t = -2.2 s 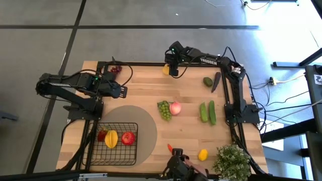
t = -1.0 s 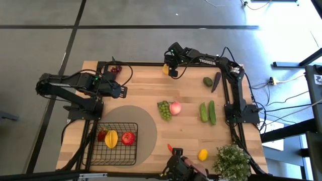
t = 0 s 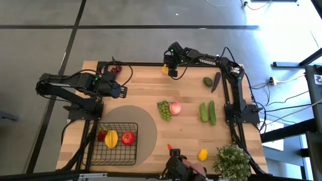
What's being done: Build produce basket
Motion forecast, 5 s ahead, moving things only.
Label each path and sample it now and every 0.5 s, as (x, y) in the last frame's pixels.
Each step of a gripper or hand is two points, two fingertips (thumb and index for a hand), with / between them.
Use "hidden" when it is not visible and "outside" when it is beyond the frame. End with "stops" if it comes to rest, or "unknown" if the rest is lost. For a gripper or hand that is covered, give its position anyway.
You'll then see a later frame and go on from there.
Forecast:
yellow pear: (167, 69) (167, 68) (164, 66) (153, 69) (134, 85) (122, 104) (117, 121) (117, 132) stops
operator's hand: (183, 160)/(188, 167) (183, 162)/(188, 169) (179, 170)/(185, 175) outside outside outside outside outside outside outside outside
robot's left gripper: (118, 87)/(121, 88) (118, 87)/(121, 88) (118, 87)/(121, 87) (114, 82)/(116, 83) (105, 78)/(108, 79) stops
robot's right gripper: (166, 66)/(166, 63) (166, 64)/(166, 64) (164, 60)/(164, 60) (152, 63)/(152, 63) (132, 80)/(132, 80) (118, 103)/(118, 103) (113, 119)/(113, 119) (114, 128)/(114, 128) (116, 131)/(116, 131) (119, 131)/(119, 131) (119, 128)/(119, 127)

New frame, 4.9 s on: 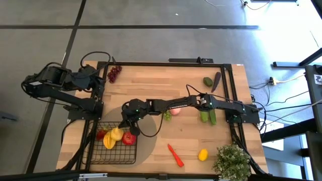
robot's right gripper: (119, 127)/(119, 127) (119, 130)/(118, 127) (118, 123)/(117, 120) (134, 99)/(134, 95) (159, 87)/(159, 84) (176, 86)/(177, 84) (177, 93)/(178, 91) (174, 95)/(175, 94) (174, 98)/(175, 97) (173, 101)/(174, 100) (173, 101)/(174, 100)

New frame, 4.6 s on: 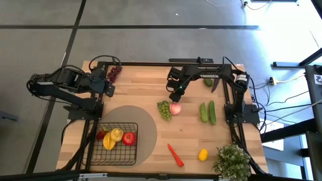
pink peach: (175, 108) (175, 108) (175, 108) (175, 107) (173, 102) (165, 94) (150, 100) (134, 114) (128, 134) (129, 149) (128, 150)
yellow starfruit: (109, 141) (109, 141) (109, 141) (109, 141) (109, 141) (109, 141) (109, 141) (109, 141) (109, 141) (109, 143) (109, 149)
robot's right gripper: (173, 101)/(174, 100) (173, 102)/(174, 100) (173, 102)/(174, 101) (174, 102)/(174, 102) (170, 98)/(170, 98) (162, 91)/(162, 91) (147, 94)/(147, 94) (131, 110)/(131, 110) (128, 132)/(128, 132) (129, 144)/(129, 144) (129, 146)/(129, 146)

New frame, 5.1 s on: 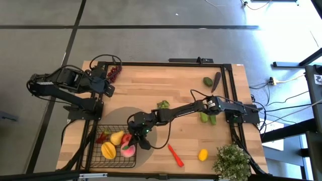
robot's left gripper: (110, 80)/(112, 82) (110, 80)/(112, 82) (110, 80)/(112, 82) (110, 83)/(112, 84) (110, 84)/(112, 85) (116, 84)/(118, 85) (119, 83)/(122, 85) stops
robot's right gripper: (129, 146)/(129, 146) (129, 146)/(129, 145) (129, 145)/(128, 143) (125, 125)/(125, 122) (145, 94)/(145, 92) (173, 85)/(174, 84) (176, 90)/(177, 88) (194, 96)/(195, 95) (203, 102)/(205, 101) (204, 104)/(205, 104) (200, 107)/(203, 106)

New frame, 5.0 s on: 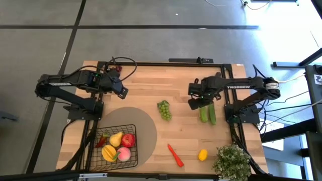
light green gourd: (204, 113) (204, 113) (204, 113) (204, 113) (204, 113) (204, 113) (203, 113) (203, 113) (200, 111) (195, 108) (185, 100)
robot's right gripper: (200, 107)/(203, 106) (201, 105)/(204, 104) (197, 103)/(198, 103) (192, 101)/(195, 100) (197, 103)/(202, 102) (200, 105)/(205, 104) (201, 106)/(206, 106) (199, 108)/(202, 108) (199, 109)/(201, 108) (190, 104)/(193, 103) (180, 93)/(182, 92)

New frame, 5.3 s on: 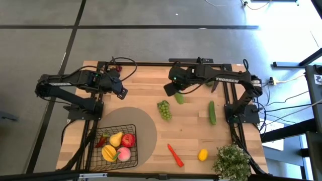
light green gourd: (178, 95) (151, 96) (130, 108) (127, 117) (127, 128) (127, 133) (128, 136) (130, 139) stops
robot's left gripper: (119, 84)/(121, 85) (119, 84)/(121, 86) (116, 86)/(118, 88) (113, 85)/(115, 87) stops
robot's right gripper: (171, 89)/(174, 87) (145, 91)/(147, 88) (126, 105)/(126, 102) (122, 117)/(121, 114) (124, 127)/(122, 125) (124, 133)/(122, 130) (124, 136)/(123, 133) (127, 141)/(125, 138) (127, 141)/(125, 137) stops

